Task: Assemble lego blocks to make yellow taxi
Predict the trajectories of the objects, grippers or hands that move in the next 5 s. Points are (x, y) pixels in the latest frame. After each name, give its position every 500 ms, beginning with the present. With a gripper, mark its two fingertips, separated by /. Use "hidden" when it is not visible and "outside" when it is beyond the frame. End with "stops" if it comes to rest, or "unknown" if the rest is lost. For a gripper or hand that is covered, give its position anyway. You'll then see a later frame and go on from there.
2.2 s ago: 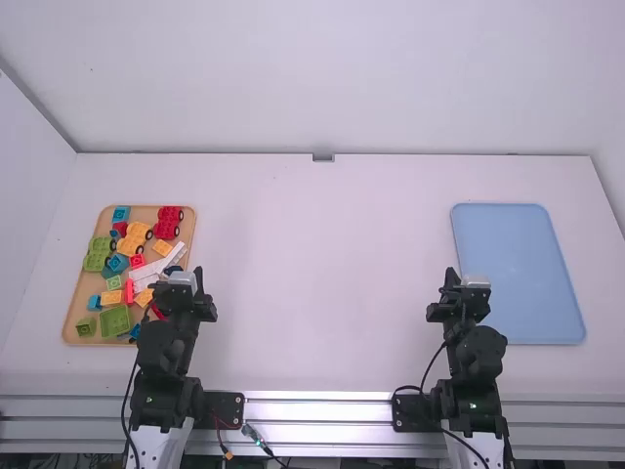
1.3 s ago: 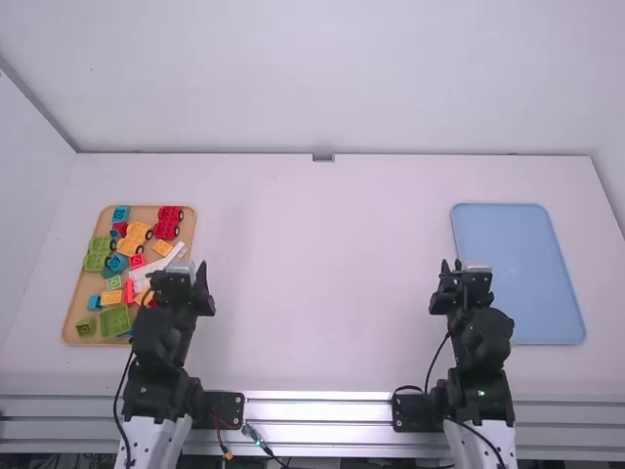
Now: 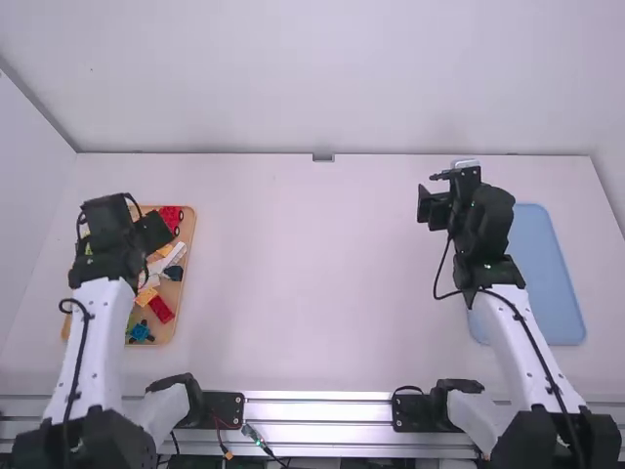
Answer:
yellow wheeled car base: hidden hidden hidden (135, 238) (135, 239) (135, 240) (135, 240) (151, 207) (262, 216) (325, 273) (328, 290)
robot's left gripper: (122, 247)/(159, 225) (79, 230)/(122, 214) (108, 230)/(140, 238) (111, 235)/(144, 246) (118, 241)/(144, 251) (120, 242)/(145, 251) (125, 246)/(144, 252) (130, 227)/(150, 231) (249, 201)/(260, 219) (310, 267)/(311, 289) (316, 283)/(315, 304)
robot's right gripper: (419, 186)/(461, 180) (413, 175)/(458, 167) (408, 175)/(452, 167) (403, 175)/(447, 166) (403, 176)/(447, 167) (403, 176)/(447, 168) (403, 176)/(447, 167) (403, 179)/(446, 170) (401, 179)/(445, 170) (402, 180)/(446, 171) (412, 181)/(456, 176)

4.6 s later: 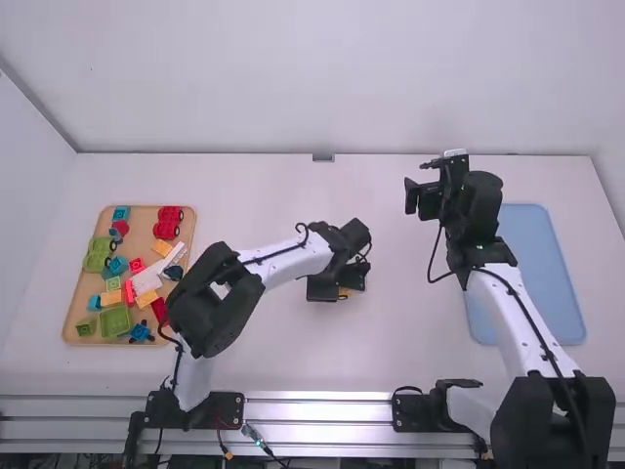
robot's left gripper: (318, 275)/(318, 297) (316, 282)/(316, 304) (310, 251)/(314, 290) (180, 222)/(221, 230) (121, 276)/(162, 258) (119, 260)/(156, 275) (129, 277)/(147, 297) (129, 289)/(147, 307) (137, 296)/(151, 312) stops

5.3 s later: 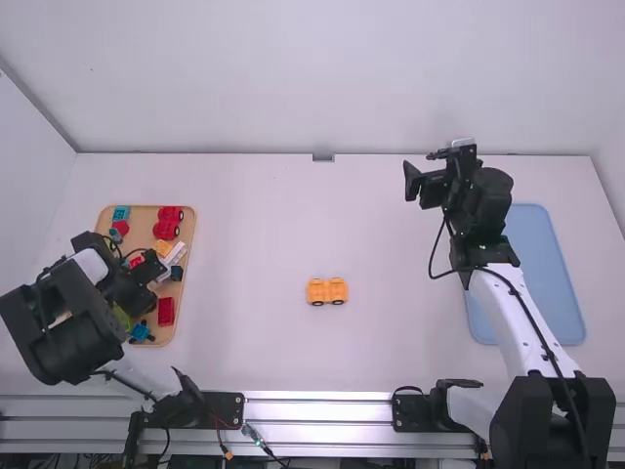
robot's left gripper: (139, 294)/(154, 310) (135, 296)/(154, 314) (136, 295)/(154, 308) (141, 293)/(155, 306) (142, 296)/(158, 310) (144, 299)/(158, 311) (143, 296)/(158, 309) (148, 299)/(159, 311) (145, 299)/(156, 309) (146, 302)/(154, 307) (156, 247)/(164, 251)
robot's right gripper: (404, 162)/(449, 153) (402, 160)/(446, 150) (398, 158)/(442, 147) (398, 160)/(442, 149) (398, 159)/(443, 147) (398, 158)/(443, 147) (398, 158)/(443, 147) (398, 158)/(443, 147) (398, 158)/(443, 147) (398, 158)/(443, 146) (394, 155)/(438, 141)

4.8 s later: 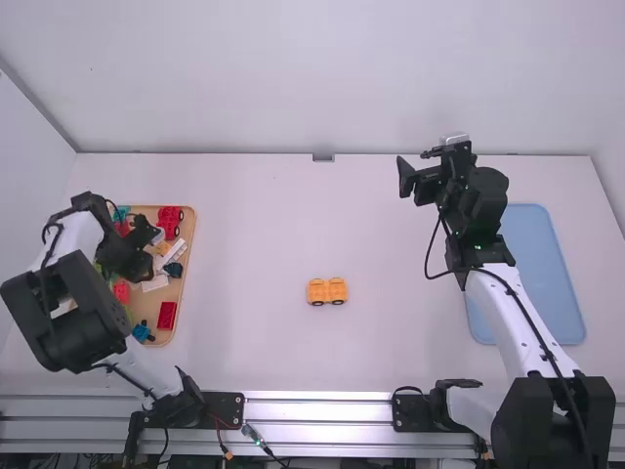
yellow lego brick: hidden (206, 204) (290, 193) (299, 195) (308, 197) (308, 197) (308, 197) (317, 200) (349, 236) (366, 268) (379, 280)
robot's left gripper: (141, 277)/(150, 281) (200, 209)/(207, 214) (291, 190)/(293, 200) (313, 189)/(314, 200) (313, 196)/(314, 207) (313, 197)/(314, 207) (313, 194)/(314, 208) (310, 192)/(315, 223) (289, 189)/(308, 216) (282, 180)/(304, 206) (281, 180)/(304, 206)
robot's right gripper: (398, 158)/(443, 146) (361, 153)/(400, 135) (325, 183)/(337, 151) (310, 209)/(309, 176) (308, 204)/(308, 178) (304, 203)/(304, 186) (304, 200)/(304, 189) (311, 187)/(314, 179) (344, 220)/(354, 217) (361, 256)/(372, 258) (380, 272)/(388, 281)

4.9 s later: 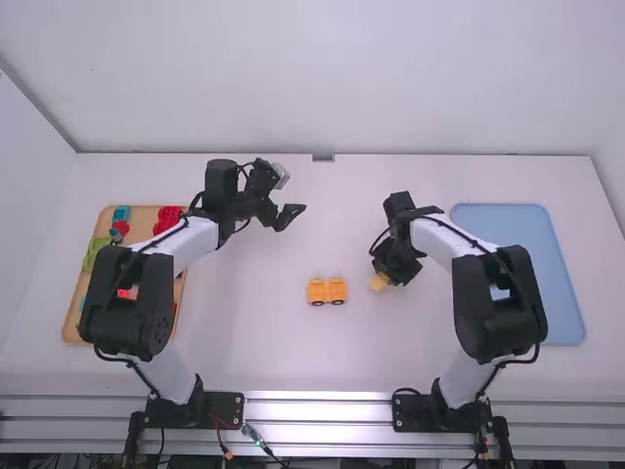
yellow lego brick: (381, 280) (370, 280) (369, 285) (365, 284) (362, 282) (360, 281) (360, 281) (360, 281) (359, 279) (359, 282) (358, 276)
robot's left gripper: (281, 180)/(304, 206) (281, 183)/(304, 208) (281, 183)/(304, 208) (281, 183)/(304, 209) (281, 184)/(303, 209) (286, 188)/(306, 214) (294, 206)/(308, 233) (300, 209)/(309, 241) (300, 213)/(309, 244) (301, 216)/(310, 247) (316, 258)/(319, 296)
robot's right gripper: (377, 272)/(386, 279) (374, 273)/(378, 283) (373, 279)/(376, 290) (363, 261)/(370, 298) (364, 221)/(379, 253) (360, 220)/(380, 197) (367, 263)/(368, 223) (365, 290)/(354, 254) (360, 287)/(354, 265) (358, 286)/(356, 277) (357, 279)/(355, 270)

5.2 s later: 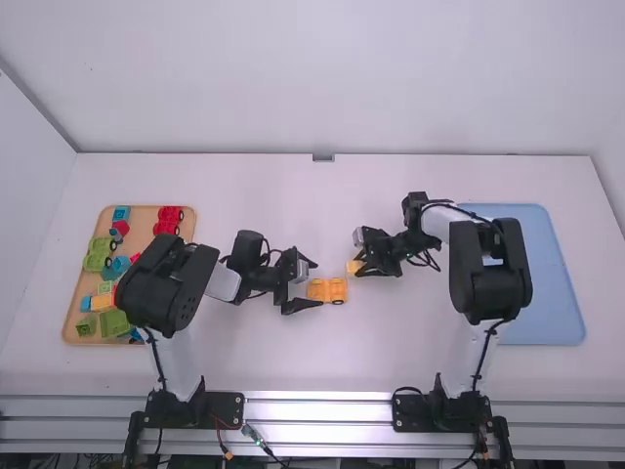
yellow lego brick: (356, 267) (347, 272) (343, 278) (340, 283) stops
robot's left gripper: (317, 265)/(320, 302) (325, 274)/(327, 310) (324, 281)/(325, 304) stops
robot's right gripper: (356, 274)/(354, 265) (346, 273)/(346, 263) (336, 289)/(336, 279) (336, 295)/(337, 285) (337, 294)/(338, 284) (338, 296)/(340, 279) (337, 294)/(339, 279) (336, 294)/(337, 280) (336, 293)/(337, 283) (338, 294)/(339, 283) (345, 295)/(349, 272)

